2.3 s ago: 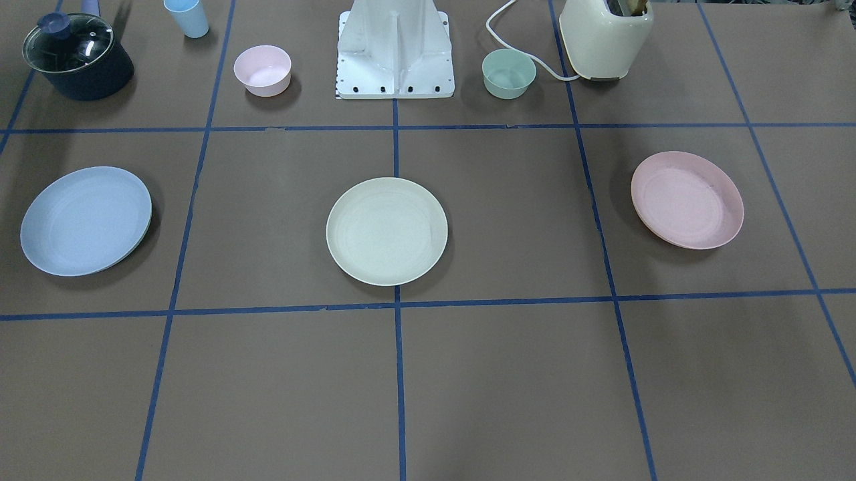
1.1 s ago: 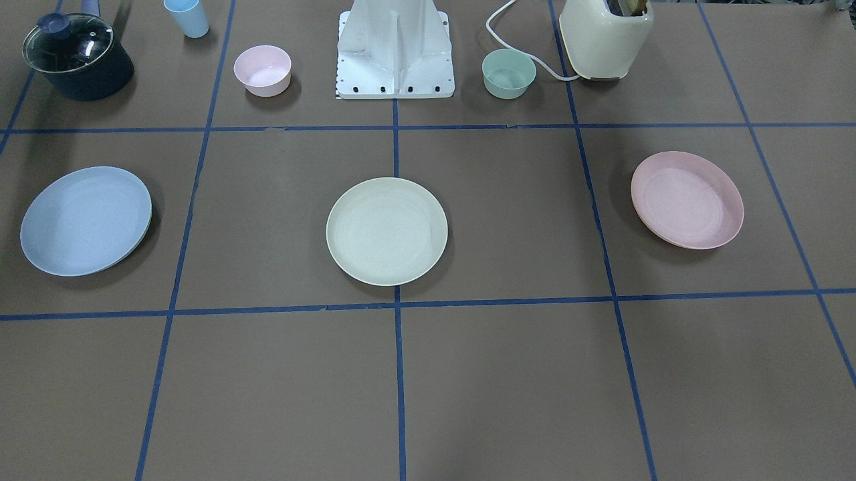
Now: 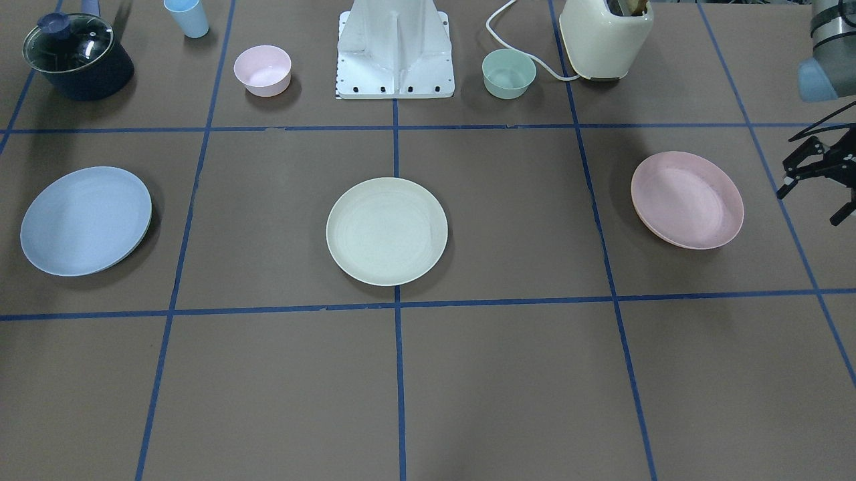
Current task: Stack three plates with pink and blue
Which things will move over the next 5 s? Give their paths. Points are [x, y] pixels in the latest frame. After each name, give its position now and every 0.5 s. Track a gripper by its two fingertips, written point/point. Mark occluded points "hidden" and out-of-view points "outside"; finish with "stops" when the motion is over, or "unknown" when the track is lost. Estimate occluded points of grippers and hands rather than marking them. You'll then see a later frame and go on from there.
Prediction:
pink plate: [687, 199] [687, 199] [681, 197] [674, 195] [667, 193] [631, 177] [557, 167] [485, 176] [434, 202] [383, 227] [382, 229]
robot's left gripper: [830, 223]/[780, 199] [789, 224]/[744, 206] [759, 223]/[718, 207] [737, 222]/[717, 214] [711, 211]/[709, 210] [690, 203]/[689, 202] [634, 192]/[632, 191] [518, 196]/[517, 196] [449, 218]/[447, 217] [441, 235]/[440, 235] [444, 237]/[443, 237]

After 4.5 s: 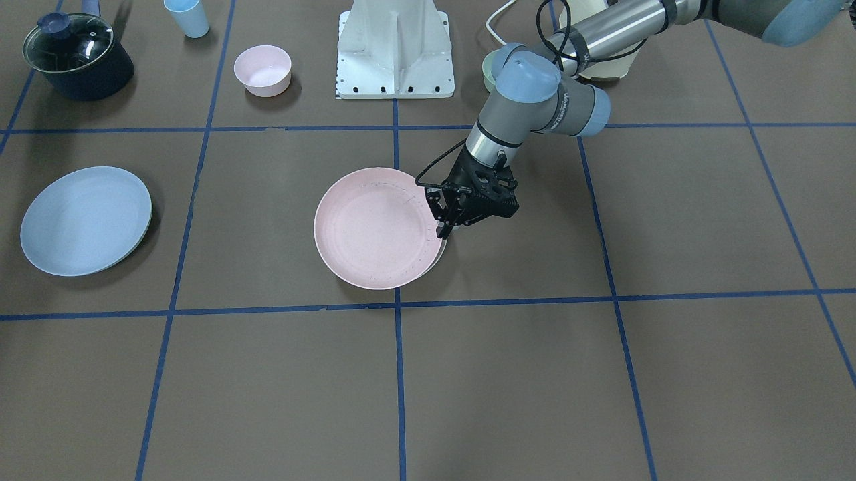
blue plate: [86, 220] [86, 220] [86, 220] [86, 220] [86, 220] [86, 220] [86, 220] [102, 209] [173, 215] [249, 222] [317, 221]
robot's left gripper: [441, 236]/[440, 235] [444, 237]/[443, 236] [457, 234]/[440, 229] [515, 221]/[471, 199] [589, 219]/[545, 193] [604, 221]/[559, 194] stops
robot's right gripper: outside outside outside outside [1, 192]/outside [38, 213]/outside [45, 215]/[24, 216] [48, 214]/[46, 214] [92, 212]/[90, 213] [200, 224]/[198, 225] [300, 218]/[298, 218]

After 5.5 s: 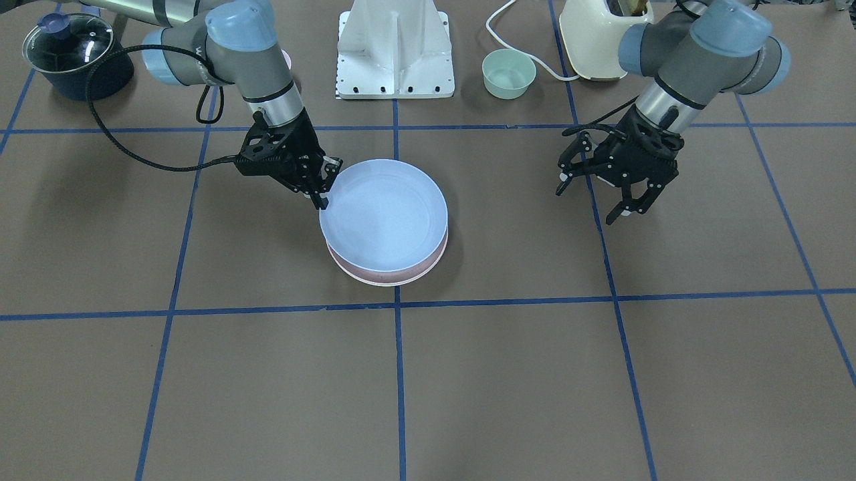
robot's left gripper: [605, 221]/[559, 194] [605, 221]/[559, 194] [611, 222]/[565, 196] [720, 233]/[666, 206] outside outside outside outside stops
robot's right gripper: [328, 208]/[326, 208] [352, 221]/[330, 221] [324, 216]/[275, 213] [206, 232]/[146, 233] [23, 235]/outside outside outside stops

